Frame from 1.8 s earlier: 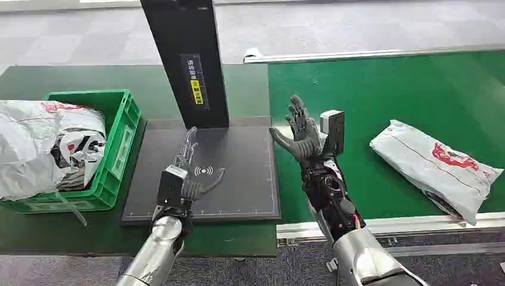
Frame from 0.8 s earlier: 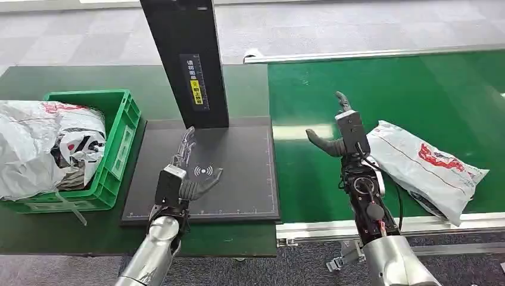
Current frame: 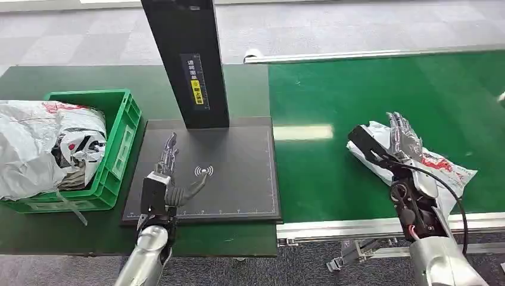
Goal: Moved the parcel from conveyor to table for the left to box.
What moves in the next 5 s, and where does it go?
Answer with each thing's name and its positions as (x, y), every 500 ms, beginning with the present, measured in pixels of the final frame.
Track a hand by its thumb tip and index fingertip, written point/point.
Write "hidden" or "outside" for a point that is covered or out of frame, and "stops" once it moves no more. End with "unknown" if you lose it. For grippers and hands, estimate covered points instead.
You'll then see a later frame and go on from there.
white parcel bag with red print: (411, 169) (405, 169) (398, 168) (391, 168) (378, 167) (364, 166) (352, 158) (339, 133) (332, 118) (321, 109) (272, 119)
white parcel bag with red print: hidden hidden (504, 131) (504, 133) (504, 136) (504, 138) (504, 140) (504, 143) (504, 146) (504, 150) (502, 154)
left robot hand: (207, 174)/(174, 134) (202, 179)/(170, 141) (202, 182)/(170, 144) (203, 182)/(171, 144) (204, 183)/(173, 145) (203, 184)/(172, 145) (200, 184)/(169, 145) (195, 183)/(161, 144) (189, 178)/(152, 143) (185, 172)/(147, 140) (182, 163)/(143, 135)
right robot hand: (359, 146)/(389, 113) (387, 177)/(416, 156) (388, 192)/(415, 173) (387, 197)/(412, 179) (382, 201)/(401, 184) (369, 196)/(383, 179) (351, 176)/(364, 159) (343, 137)/(361, 117) (351, 118)/(371, 94) (341, 107)/(360, 83) (287, 120)/(299, 94)

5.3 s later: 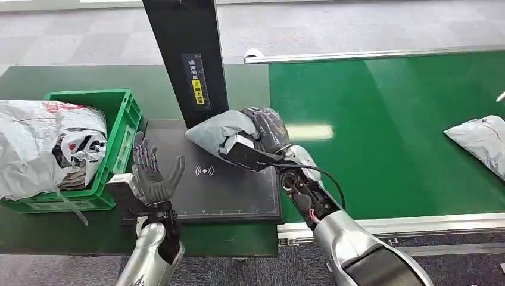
white parcel bag with red print: (229, 134) (221, 152) (212, 168) (204, 185) (208, 202) (207, 201) (209, 203) (215, 206) (217, 208) (216, 214) (213, 215)
white parcel bag with red print: (500, 156) (496, 158) (491, 159) (485, 160) (479, 161) (473, 162) (467, 163) (461, 164) (455, 165) (450, 165) (445, 166)
left robot hand: (181, 156)/(140, 133) (181, 155)/(140, 131) (183, 152)/(143, 128) (186, 149)/(147, 125) (185, 154)/(146, 129) (202, 164)/(169, 132) (234, 184)/(217, 143) (245, 198)/(244, 158) (246, 195)/(246, 163) (243, 185)/(240, 178) (237, 179)/(236, 173)
right robot hand: (240, 137)/(246, 111) (221, 164)/(222, 145) (215, 184)/(206, 149) (209, 203)/(189, 153) (213, 183)/(199, 126) (220, 172)/(213, 114) (238, 147)/(246, 94) (263, 123)/(285, 76) (267, 120)/(291, 75) (265, 120)/(288, 75) (264, 118)/(287, 72)

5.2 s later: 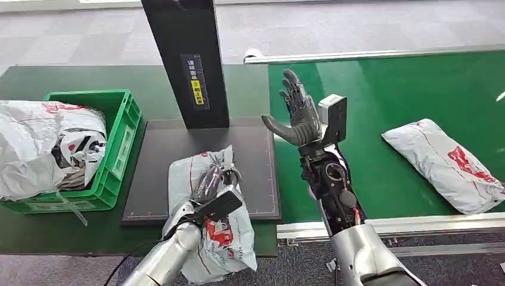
white parcel bag with red print: (211, 215) (208, 207) (208, 207) (208, 207) (206, 204) (202, 195) (198, 187) (181, 174) (146, 154) (110, 134) (77, 109)
white parcel bag with red print: (443, 166) (438, 167) (432, 167) (426, 167) (419, 168) (412, 168) (406, 168) (399, 168) (392, 169) (385, 169) (380, 170)
left robot hand: (234, 177)/(234, 171) (182, 150)/(188, 148) (144, 145)/(150, 141) (177, 175)/(175, 150) (194, 190)/(187, 154) (187, 180)/(180, 153) (180, 170)/(172, 151) (158, 157)/(150, 144) (113, 138)/(103, 127) (69, 119)/(57, 111) (38, 78)/(19, 66)
right robot hand: (264, 117)/(286, 71) (260, 116)/(282, 71) (256, 115)/(278, 70) (260, 118)/(280, 72) (262, 120)/(281, 74) (261, 121)/(281, 76) (259, 122)/(280, 78) (255, 125)/(274, 83) (245, 128)/(262, 94) (234, 132)/(249, 105) (230, 138)/(241, 109)

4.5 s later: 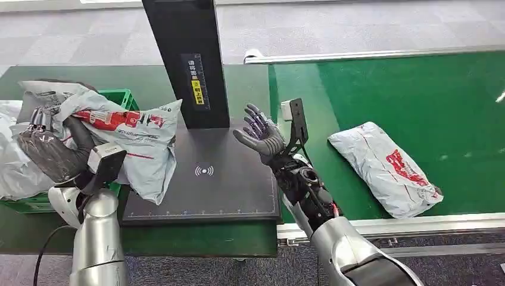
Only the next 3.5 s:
white parcel bag with red print: (110, 134) (77, 109) (79, 115) (85, 126) stops
white parcel bag with red print: (385, 169) (380, 170) (372, 170) (365, 170) (358, 170) (352, 170) (345, 171) (341, 171)
left robot hand: (69, 119)/(57, 111) (38, 78)/(19, 66) (55, 88)/(38, 78) (85, 107)/(66, 88) (86, 90)/(34, 53) (87, 88)/(22, 57) (130, 120)/(80, 98) (195, 163)/(164, 132)
right robot hand: (234, 132)/(249, 105) (230, 138)/(241, 109) (229, 144)/(239, 111) (229, 144)/(238, 111) (229, 144)/(239, 111) (233, 145)/(244, 109) (240, 141)/(255, 102) (245, 134)/(264, 95)

